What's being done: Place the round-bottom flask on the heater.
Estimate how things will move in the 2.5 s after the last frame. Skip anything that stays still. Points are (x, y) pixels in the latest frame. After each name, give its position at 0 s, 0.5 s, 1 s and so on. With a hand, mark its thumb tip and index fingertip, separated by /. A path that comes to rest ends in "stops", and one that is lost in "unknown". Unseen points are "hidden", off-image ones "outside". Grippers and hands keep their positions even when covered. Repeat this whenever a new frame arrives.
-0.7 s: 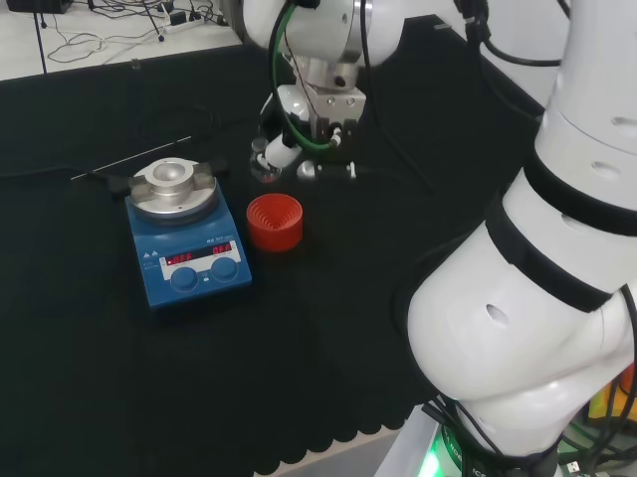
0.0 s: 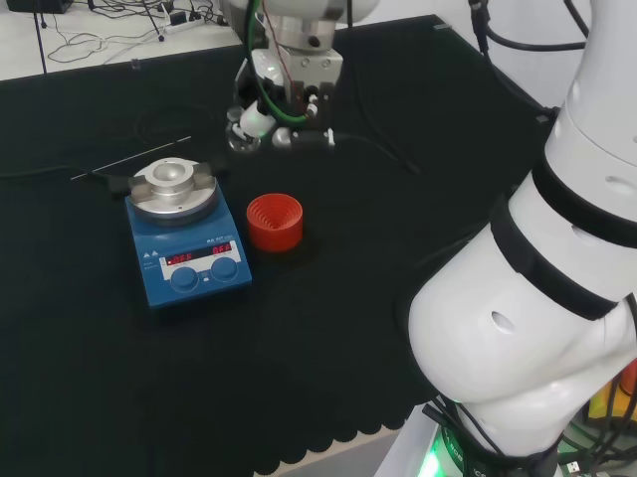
clear glass round-bottom flask: (242, 133) (209, 126) (176, 134) (164, 154) (165, 160) (168, 163)
five-fingered robot hand: (238, 131)/(240, 112) (204, 124)/(206, 105) (170, 131)/(171, 113) (157, 150)/(159, 132) (159, 155)/(162, 137) (163, 158)/(166, 139)

